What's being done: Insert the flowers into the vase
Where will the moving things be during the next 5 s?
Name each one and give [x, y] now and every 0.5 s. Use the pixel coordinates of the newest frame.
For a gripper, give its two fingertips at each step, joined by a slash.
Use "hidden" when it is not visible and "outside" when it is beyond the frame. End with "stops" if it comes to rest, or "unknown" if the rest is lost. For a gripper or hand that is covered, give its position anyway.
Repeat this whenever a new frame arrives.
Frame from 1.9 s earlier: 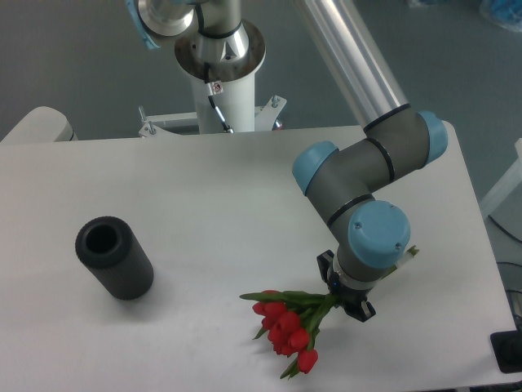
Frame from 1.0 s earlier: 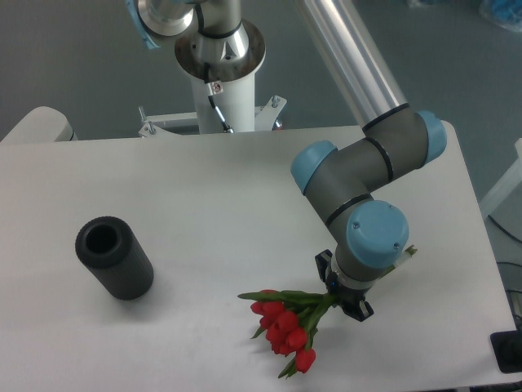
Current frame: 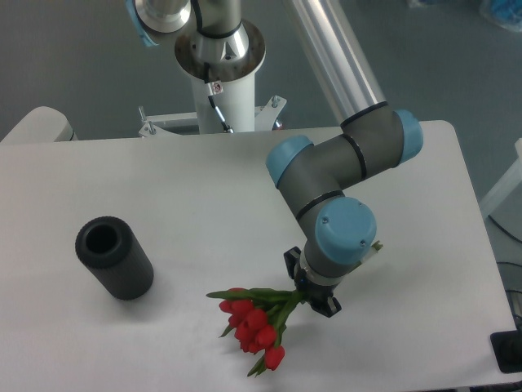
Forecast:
red tulip bouquet: [274, 311] [229, 328] [157, 334] [84, 328] [51, 286] [27, 243] [24, 229] [28, 223] [37, 218] [43, 215] [49, 214]
gripper: [304, 296]/[303, 294] [265, 306]/[264, 304] [193, 323]/[192, 322] [116, 317]/[114, 315] [69, 278]/[68, 275] [42, 246]/[41, 243] [33, 242]/[32, 240] [44, 240]/[43, 237] [53, 237]/[52, 232] [59, 236]/[57, 229] [68, 237]/[65, 227]

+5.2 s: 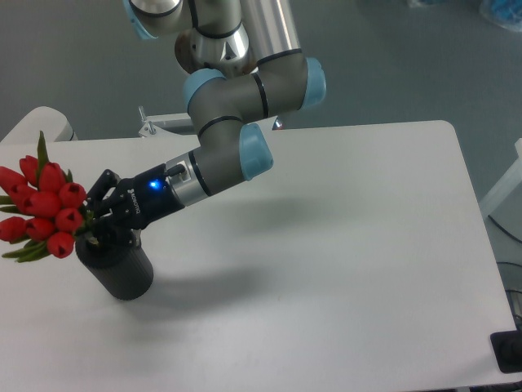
red tulip bouquet: [52, 213] [67, 218] [82, 232] stops
gripper: [72, 239]/[69, 226] [81, 247]/[75, 225] [106, 256]/[96, 226] [121, 258]/[107, 223] [156, 264]/[136, 224] [235, 283]/[204, 242] [304, 302]/[269, 266] [353, 302]/[317, 267] [369, 297]/[339, 258] [363, 302]/[339, 261] [362, 300]/[340, 258]

